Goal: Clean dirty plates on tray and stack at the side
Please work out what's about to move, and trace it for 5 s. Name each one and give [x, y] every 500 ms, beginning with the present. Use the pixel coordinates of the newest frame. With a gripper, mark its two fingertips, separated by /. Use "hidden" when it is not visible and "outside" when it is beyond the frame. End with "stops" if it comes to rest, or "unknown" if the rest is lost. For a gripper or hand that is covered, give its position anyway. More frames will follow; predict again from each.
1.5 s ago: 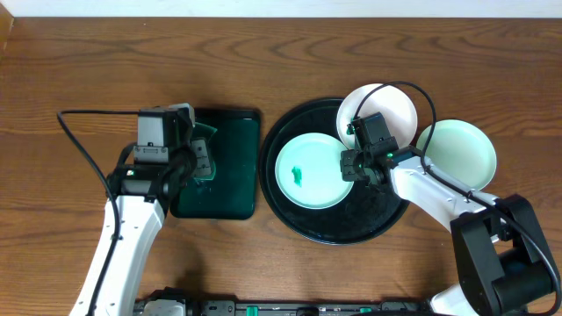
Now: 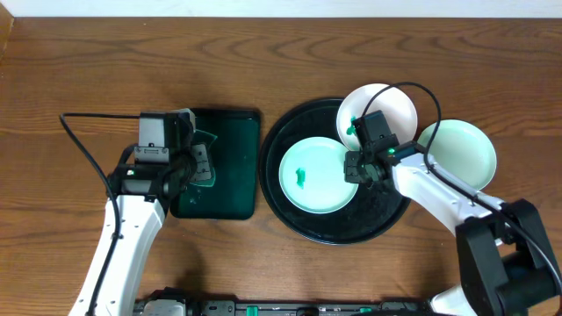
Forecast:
green sponge: [202, 158] [205, 165] [208, 173] [211, 180] [215, 173] [203, 144] [203, 146] [204, 148] [212, 149] [237, 146] [275, 143]
robot's left gripper: [198, 157]/[200, 156] [199, 159]/[201, 158] [202, 166]/[204, 166] [210, 176]/[212, 176] [213, 170]/[215, 169] [199, 140]/[202, 139] [200, 144]/[202, 144] [200, 145]/[202, 144] [209, 147]/[211, 147] [225, 143]/[228, 142] [275, 138]/[277, 137]

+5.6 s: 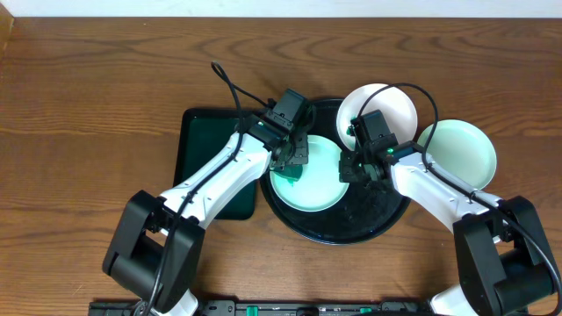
green sponge: [293, 156] [293, 161] [296, 163] [298, 165] [298, 167] [299, 167] [305, 166] [304, 159] [297, 161] stops
robot's left gripper: [290, 153]/[292, 152] [289, 156]/[291, 156] [290, 158]/[292, 158] [292, 161]/[294, 161] [290, 165]/[292, 165] [293, 167]/[295, 166] [299, 169]/[301, 168] [302, 153]/[304, 153] [292, 155]/[294, 155] [293, 167]/[295, 167] [311, 170]/[312, 170]

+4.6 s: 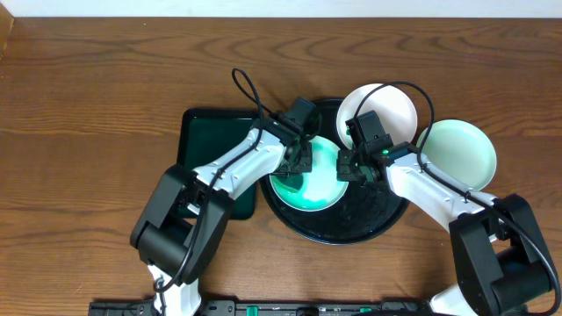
green sponge: [296, 167] [300, 165] [304, 162] [300, 164] [296, 166] [293, 168] [293, 168] [294, 168] [295, 168] [314, 175] [300, 167]
robot's left gripper: [295, 167]/[296, 167] [315, 172]/[317, 172] [300, 159]/[302, 159] [290, 160]/[292, 160] [288, 166]/[290, 165] [288, 166]/[290, 166] [289, 167]/[291, 166] [291, 167]/[293, 167] [293, 168]/[295, 167] [317, 173]/[318, 173] [297, 162]/[299, 162]

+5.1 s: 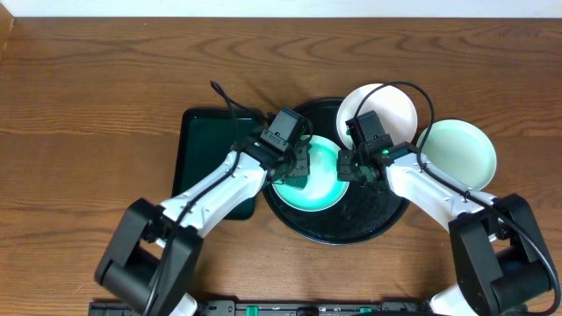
green sponge: [298, 165] [301, 168] [317, 171] [310, 158] [295, 152] [291, 153] [291, 154] [291, 157] [291, 163] [298, 165] [303, 166]
robot's left gripper: [295, 162]/[297, 162] [298, 169]/[300, 169] [319, 172]/[321, 172] [312, 150]/[314, 150] [291, 150]/[293, 149] [290, 152]/[292, 151] [290, 152]/[291, 151] [289, 151]/[291, 151] [289, 164]/[291, 163] [306, 172]/[308, 171] [291, 158]/[293, 158]

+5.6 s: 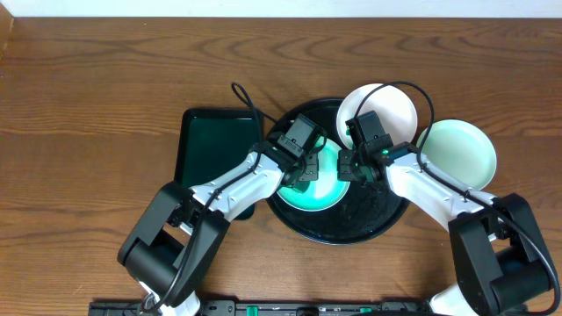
mint green plate with stain: [311, 173] [310, 173] [310, 173] [310, 173] [310, 173] [310, 173] [310, 173] [309, 174] [298, 168] [273, 152] [247, 137]
green sponge: [303, 169] [284, 160] [245, 147] [211, 158] [206, 167] [209, 174] stops
robot's left gripper: [303, 167]/[305, 167] [308, 156]/[310, 156] [232, 146]/[234, 145] [199, 157]/[201, 157] [202, 165]/[204, 164] [204, 172]/[211, 170] [188, 151]/[213, 143] [161, 138]/[195, 125] stops
robot's right gripper: [347, 167]/[347, 167] [347, 167]/[347, 167] [347, 167]/[347, 167] [347, 167]/[347, 167] [347, 167]/[347, 167] [347, 167]/[347, 167] [342, 168]/[349, 169] [345, 168]/[345, 168] [344, 164]/[344, 164] [334, 137]/[334, 137] [287, 125]/[287, 125]

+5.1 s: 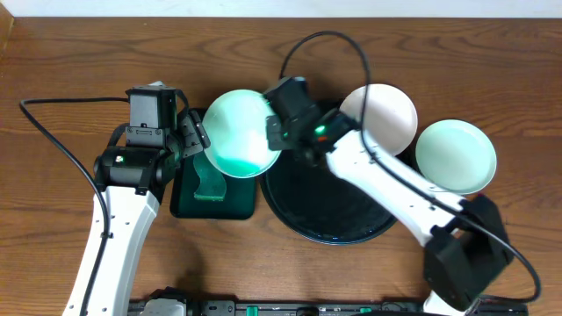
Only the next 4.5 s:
mint green plate with stain: [242, 133] [228, 121] [215, 109] [213, 98] [219, 88] [225, 78] [225, 77] [226, 77] [221, 83] [236, 101]
robot's right gripper: [281, 127]/[281, 127] [265, 108]/[265, 108] [251, 97]/[251, 97] [240, 84]/[240, 84] [239, 76]/[239, 76] [243, 73]/[243, 73] [244, 72]/[244, 72] [244, 72]/[244, 72] [243, 78]/[243, 78] [270, 91]/[270, 91]

